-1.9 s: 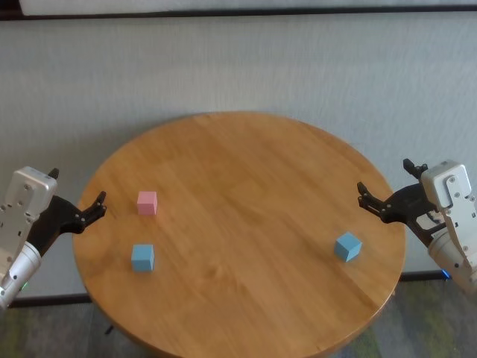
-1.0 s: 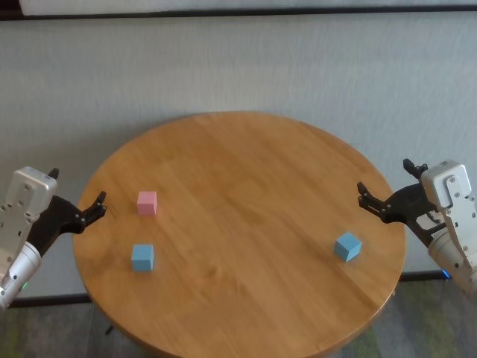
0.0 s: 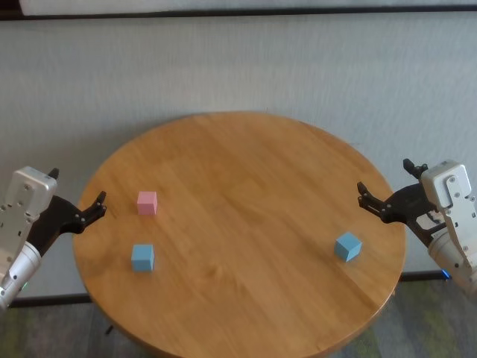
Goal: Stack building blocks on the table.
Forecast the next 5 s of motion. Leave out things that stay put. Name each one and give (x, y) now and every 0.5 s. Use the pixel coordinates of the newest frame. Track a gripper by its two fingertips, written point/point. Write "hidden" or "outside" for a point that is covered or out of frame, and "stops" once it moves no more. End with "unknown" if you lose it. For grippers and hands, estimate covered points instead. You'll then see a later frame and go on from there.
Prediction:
robot's left gripper: (53, 170)/(97, 192) (58, 187)/(101, 208) (79, 218)/(119, 239) (98, 234)/(138, 253) (100, 237)/(142, 252) (105, 236)/(147, 249) (113, 237)/(155, 250) (116, 242)/(157, 255) (117, 246)/(158, 257) (114, 245)/(156, 255) (110, 245)/(152, 254)

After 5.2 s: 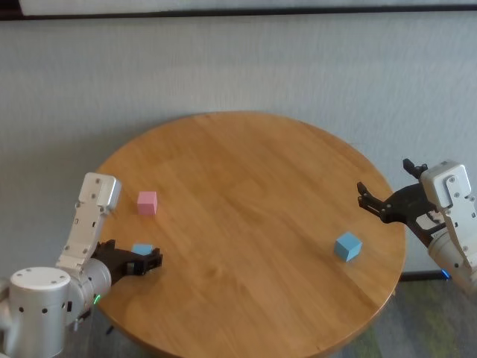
blue cube: (142, 257) (139, 255) (135, 254) (132, 253) (128, 252) (146, 238) (183, 219) (202, 228) (222, 237) (230, 239) (239, 241)
robot's left gripper: (108, 245)/(150, 254) (105, 244)/(146, 253) (110, 245)/(142, 252) (116, 246)/(136, 251) (121, 243)/(137, 247) (144, 222)/(160, 229) (184, 209)/(197, 221) (209, 218)/(220, 231) (221, 227)/(231, 240) (233, 231)/(243, 244) (242, 231)/(252, 244)

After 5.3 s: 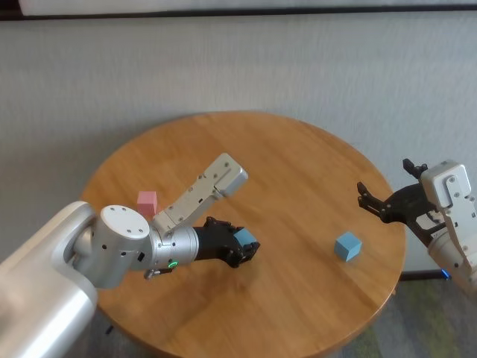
blue cube: (244, 242) (244, 245) (245, 248) (245, 254) stops
robot's left gripper: (243, 233)/(254, 245) (244, 238)/(255, 249) (243, 237)/(256, 250) (240, 230)/(261, 251) (234, 202)/(264, 228) (178, 159)/(218, 178) (134, 149)/(178, 164) (137, 150)/(181, 165) stops
robot's right gripper: (358, 186)/(399, 165) (358, 186)/(399, 165) (358, 186)/(399, 165) (358, 186)/(399, 165) (358, 186)/(399, 165) (358, 186)/(399, 165) (357, 189)/(397, 168) (346, 213)/(385, 193) (335, 244)/(370, 225) (331, 252)/(365, 234) (328, 251)/(361, 236)

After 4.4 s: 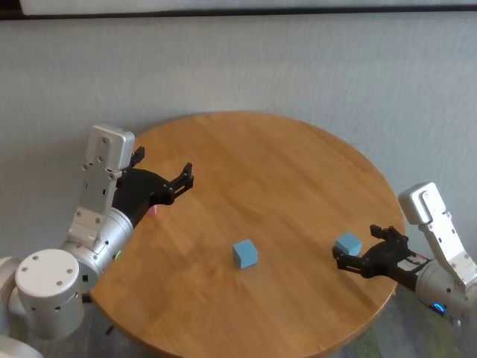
blue cube: (348, 247) (348, 247) (348, 247) (348, 247) (348, 247) (348, 247) (343, 242) (320, 238) (286, 239) (266, 238) (254, 236)
robot's right gripper: (332, 252)/(366, 233) (328, 251)/(362, 236) (326, 252)/(360, 236) (327, 252)/(359, 236) (330, 249)/(354, 238) (335, 247)/(350, 240) (329, 242)/(341, 236) (302, 238)/(313, 230) (269, 241)/(280, 232) (248, 242)/(259, 232) (237, 240)/(247, 231)

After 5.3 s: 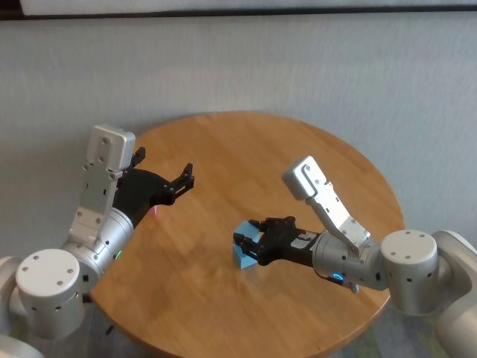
robot's right gripper: (236, 240)/(246, 231) (236, 242)/(247, 233) (235, 244)/(246, 235) (235, 246)/(245, 237) (234, 248)/(245, 238) (233, 249)/(246, 237) (228, 252)/(251, 231) (228, 230)/(259, 203) (250, 187)/(285, 159) (270, 168)/(308, 141) (275, 161)/(313, 139)

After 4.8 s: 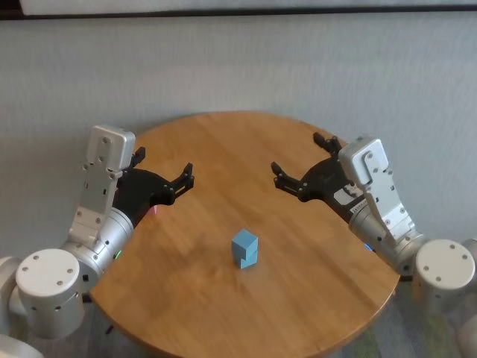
robot's left gripper: (140, 151)/(184, 166) (140, 151)/(184, 166) (137, 153)/(181, 166) (122, 162)/(167, 171) (118, 172)/(160, 180) (116, 181)/(157, 187) (120, 190)/(160, 196) (122, 193)/(161, 199) (125, 196)/(163, 202) (127, 199)/(165, 205) (127, 200)/(164, 206)

